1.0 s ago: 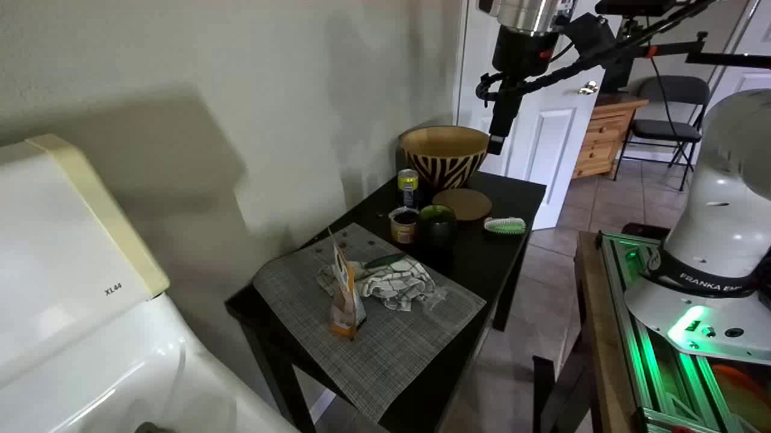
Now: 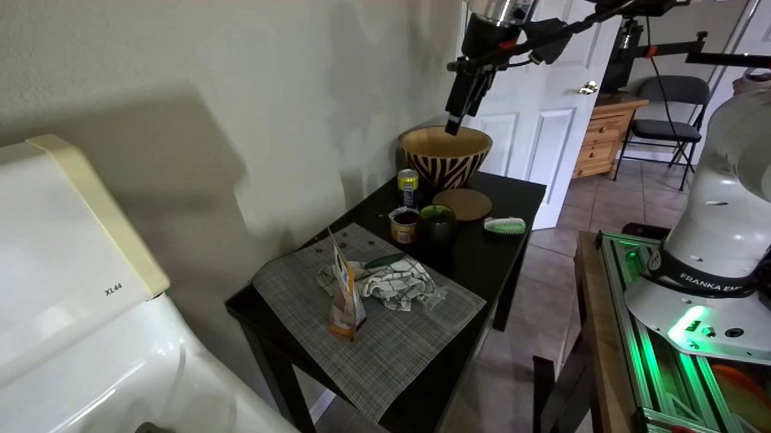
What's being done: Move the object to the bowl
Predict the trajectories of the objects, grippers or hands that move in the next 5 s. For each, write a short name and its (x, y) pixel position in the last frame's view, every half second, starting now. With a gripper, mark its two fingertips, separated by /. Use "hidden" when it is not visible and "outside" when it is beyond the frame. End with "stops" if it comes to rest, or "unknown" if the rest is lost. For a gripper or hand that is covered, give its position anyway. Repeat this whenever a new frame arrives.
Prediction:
gripper: (469, 115)/(452, 133) (441, 122)/(418, 136) (433, 122)/(407, 133) (445, 132)/(423, 149) (442, 138)/(423, 154) (433, 153)/(421, 164) (427, 154)/(415, 164) (414, 163)/(401, 174) (412, 171)/(400, 182) stops

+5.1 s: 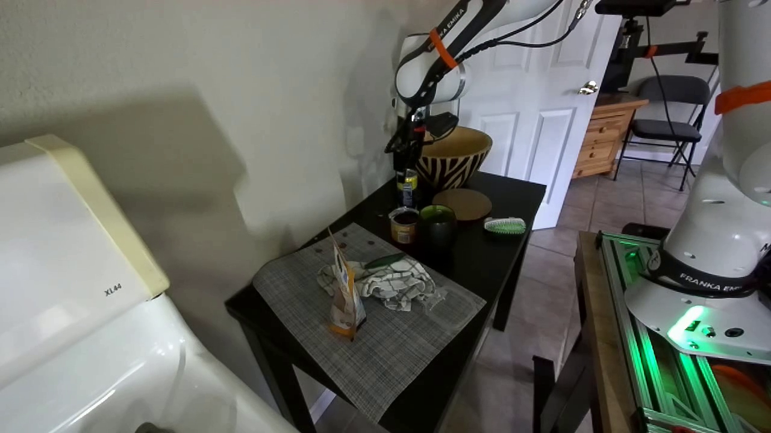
yellow and blue spray can: (407, 194) (414, 181) (420, 114) (429, 112) (429, 117) (423, 130) (434, 140) (436, 148) stops
gripper: (411, 175)/(402, 182) (418, 163)/(411, 169) (426, 92)/(418, 95) (439, 69)/(426, 70) (439, 104)/(425, 105) (430, 118)/(416, 119) (444, 125)/(429, 126) (445, 130)/(430, 132) (445, 138)/(430, 140) (447, 135)/(424, 138) (447, 114)/(426, 117)

